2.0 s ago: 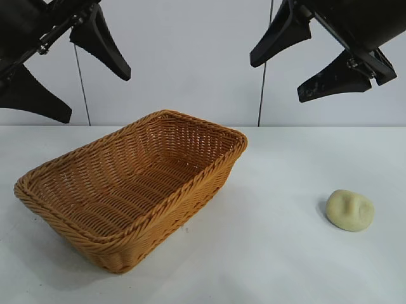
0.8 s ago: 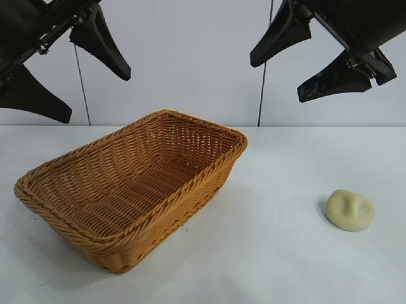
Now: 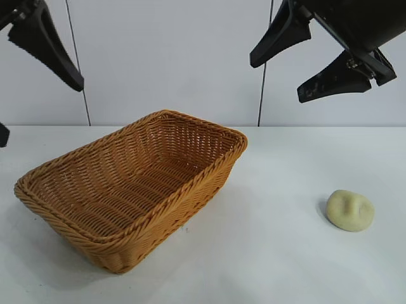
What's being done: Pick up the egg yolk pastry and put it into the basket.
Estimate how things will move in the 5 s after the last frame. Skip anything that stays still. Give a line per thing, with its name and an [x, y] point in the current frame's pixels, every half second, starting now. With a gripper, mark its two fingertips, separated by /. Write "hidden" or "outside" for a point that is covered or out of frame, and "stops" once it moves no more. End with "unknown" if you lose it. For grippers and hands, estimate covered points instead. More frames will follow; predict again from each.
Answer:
brown wicker basket: [131, 188] [131, 188] [131, 188] [131, 188] [131, 188] [135, 186] [154, 176] [170, 177] [174, 188] [177, 199] [178, 200]
robot's left gripper: [9, 125]/[60, 91] outside/[40, 119] [13, 205]/[63, 172] [34, 247]/[80, 214] [38, 249]/[81, 217] [56, 237]/[63, 232] [57, 195]/[63, 191] [68, 174]/[74, 172] [79, 186]/[84, 185] [76, 206]/[92, 203] [65, 181]/[106, 172]

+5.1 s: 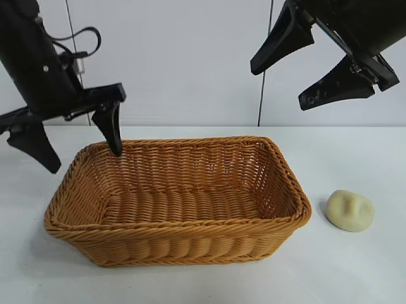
pale yellow egg yolk pastry: [350, 210] [350, 210] [350, 210] [350, 210] [350, 210] [350, 210] [350, 210] [350, 210] [350, 210] [353, 202] [348, 139]
robot's left gripper: [65, 166]/[107, 157] [36, 96]/[77, 96] outside/[10, 91] outside outside stops
robot's right gripper: [269, 87]/[301, 109] [269, 88]/[301, 110] [269, 88]/[301, 110] [269, 88]/[301, 110] [269, 88]/[301, 110] [269, 88]/[301, 110] [273, 93]/[306, 113] [358, 137]/[398, 147] [347, 198]/[384, 207] [358, 229]/[367, 231] [363, 141]/[366, 142]

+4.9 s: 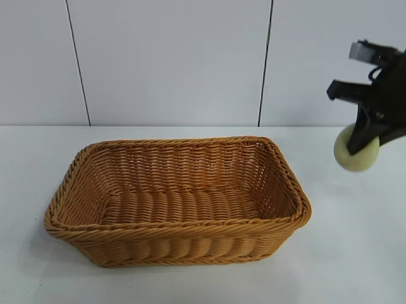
pale yellow egg yolk pastry: [357, 148] [300, 97] [193, 121] [177, 202] [171, 205] stops
robot's right gripper: [363, 161]/[366, 162] [306, 109]/[309, 109] [196, 132]/[199, 132] [178, 211]/[181, 210] [158, 169]/[196, 168] [215, 102]/[252, 98] [335, 98]/[374, 96] [392, 107]/outside outside outside outside

